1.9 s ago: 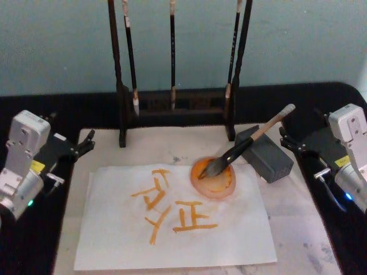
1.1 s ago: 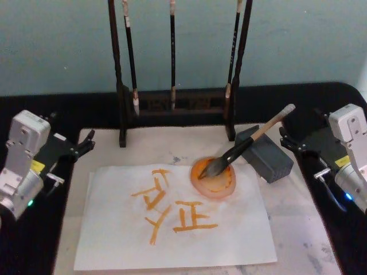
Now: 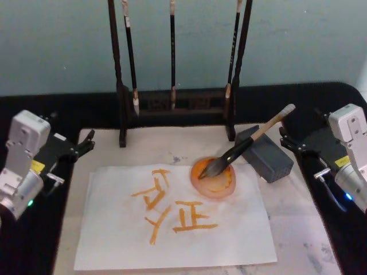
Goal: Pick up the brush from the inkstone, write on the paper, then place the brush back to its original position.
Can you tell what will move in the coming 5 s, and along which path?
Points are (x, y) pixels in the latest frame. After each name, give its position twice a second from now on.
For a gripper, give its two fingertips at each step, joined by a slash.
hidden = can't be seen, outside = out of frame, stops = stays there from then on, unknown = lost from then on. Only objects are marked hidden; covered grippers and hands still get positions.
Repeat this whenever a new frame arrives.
robot's right gripper: (281, 128)/(314, 109) (281, 128)/(314, 109) (282, 126)/(315, 108) (283, 123)/(313, 120) (274, 120)/(295, 133) (269, 107)/(286, 124) (264, 104)/(280, 121) (261, 106)/(277, 123) (262, 107)/(277, 122) (265, 110)/(273, 118) (269, 113)/(272, 117)

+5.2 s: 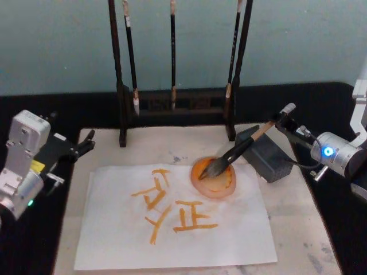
large calligraphy brush with wooden handle: (246, 143) (244, 136) (241, 120) (228, 115) (209, 121) (189, 127) (182, 133) (182, 136) (184, 137) (188, 135) (196, 125)
robot's right gripper: (269, 113)/(272, 117) (265, 101)/(268, 104) (259, 81)/(263, 84) (234, 76)/(239, 74) (207, 85)/(213, 82) (183, 92)/(189, 88) (178, 96)/(184, 92) (177, 101)/(183, 97) (180, 101)/(186, 97) (183, 100)/(189, 96) (189, 89)/(195, 85)

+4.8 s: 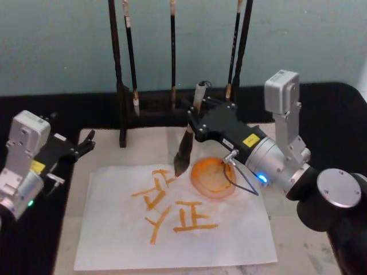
large calligraphy brush with wooden handle: (189, 132) (205, 115) (238, 116) (242, 125) (246, 134) (249, 140) (248, 142) (247, 144) (248, 145) stops
robot's right gripper: (184, 97)/(190, 93) (212, 75)/(218, 73) (257, 76)/(261, 78) (275, 91)/(278, 94) (274, 102)/(277, 106) (271, 106)/(274, 110) (270, 109)/(273, 113) (270, 112)/(273, 116) (270, 111)/(273, 116) (266, 105)/(276, 120) (265, 103)/(278, 123)

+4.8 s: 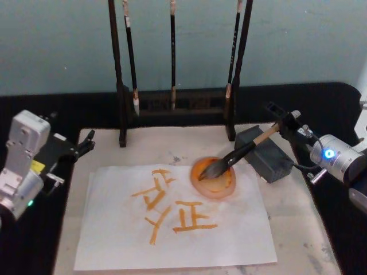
robot's right gripper: (265, 103)/(278, 123) (264, 103)/(278, 123) (272, 110)/(286, 131) (287, 116)/(301, 135) (273, 114)/(304, 111) (265, 125)/(300, 113) (262, 127)/(297, 114) stops

